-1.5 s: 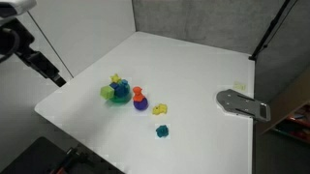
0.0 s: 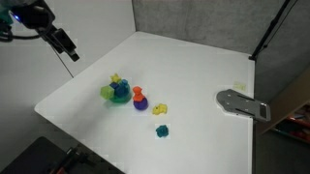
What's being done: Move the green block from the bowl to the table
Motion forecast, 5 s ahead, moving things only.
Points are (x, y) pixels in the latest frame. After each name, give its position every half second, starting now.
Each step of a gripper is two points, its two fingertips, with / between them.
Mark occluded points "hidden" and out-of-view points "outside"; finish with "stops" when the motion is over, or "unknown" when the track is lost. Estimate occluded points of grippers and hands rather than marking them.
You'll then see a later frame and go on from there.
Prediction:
light green block: (107, 92) (107, 92) (107, 92) (107, 92) (107, 92) (107, 92) (107, 91) (107, 85) (110, 69) (128, 63) (150, 68)
yellow star-shaped toy: (115, 79) (115, 79) (115, 79) (115, 79) (115, 79) (115, 79) (115, 78) (116, 79) (119, 81) stops
gripper: (77, 61)/(63, 54) (90, 66)/(79, 58) (99, 73)/(88, 65) (106, 83)/(96, 76) (110, 90)/(100, 84) (110, 93)/(100, 87) (110, 93)/(103, 89) (109, 86)/(103, 82) (111, 69)/(105, 65) (129, 64)/(125, 58) (152, 69)/(148, 63)

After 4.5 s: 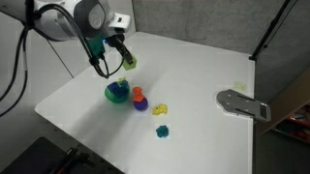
light green block: (129, 62) (151, 68) (164, 87) (155, 109) (145, 122) (144, 125) (147, 124) (149, 124) (149, 127) (148, 129) (148, 131)
gripper: (131, 64)/(126, 58) (153, 70)/(149, 63) (167, 89)/(163, 81) (157, 112)/(154, 103) (146, 127)/(143, 118) (146, 129)/(143, 121) (152, 126)/(148, 118) (150, 126)/(147, 118) (155, 125)/(149, 112) (157, 113)/(151, 99) (144, 95)/(137, 82)

